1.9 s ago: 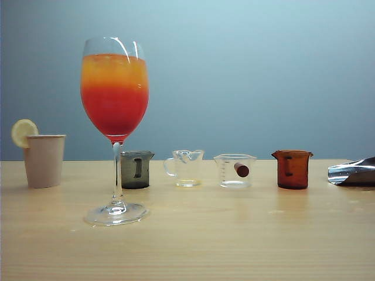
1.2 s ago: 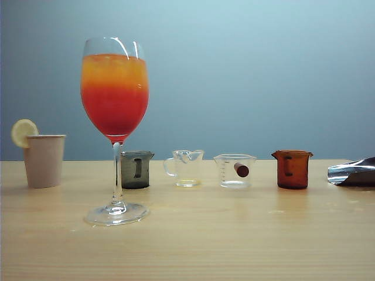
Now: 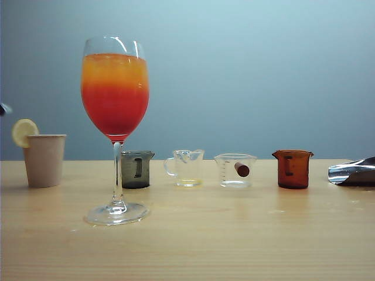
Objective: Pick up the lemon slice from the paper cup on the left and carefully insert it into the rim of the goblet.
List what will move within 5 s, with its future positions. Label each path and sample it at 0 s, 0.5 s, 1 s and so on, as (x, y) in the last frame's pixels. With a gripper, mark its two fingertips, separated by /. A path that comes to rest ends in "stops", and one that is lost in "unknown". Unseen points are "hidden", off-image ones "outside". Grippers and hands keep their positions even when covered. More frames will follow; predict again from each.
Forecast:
lemon slice: (25, 133) (25, 133) (25, 133) (25, 133) (26, 133) (27, 130) (41, 68) (67, 30) (80, 8) (72, 7) (73, 18)
robot's left gripper: (5, 115)/(7, 115) (5, 115)/(18, 113) (8, 122)/(33, 121) (12, 128)/(33, 127) (21, 133)/(32, 132) (28, 125)/(31, 124) (41, 62)/(43, 61) (54, 12)/(55, 9) (87, 17)/(88, 13) (72, 4)/(73, 1) (82, 7)/(83, 4)

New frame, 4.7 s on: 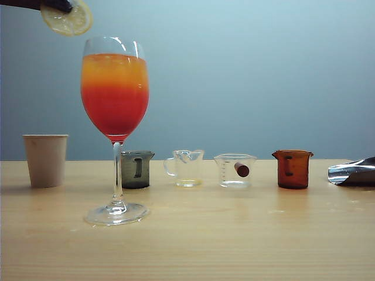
lemon slice: (66, 16) (79, 20) (80, 26) (81, 30) (82, 32) (82, 34) stops
robot's left gripper: (72, 12)/(73, 9) (82, 19)/(83, 17) (85, 25)/(86, 23) (86, 29)/(87, 26) (87, 28)/(88, 26) (87, 32)/(88, 29) (89, 34)/(90, 32) (87, 38)/(91, 28) (89, 37)/(97, 16) outside outside

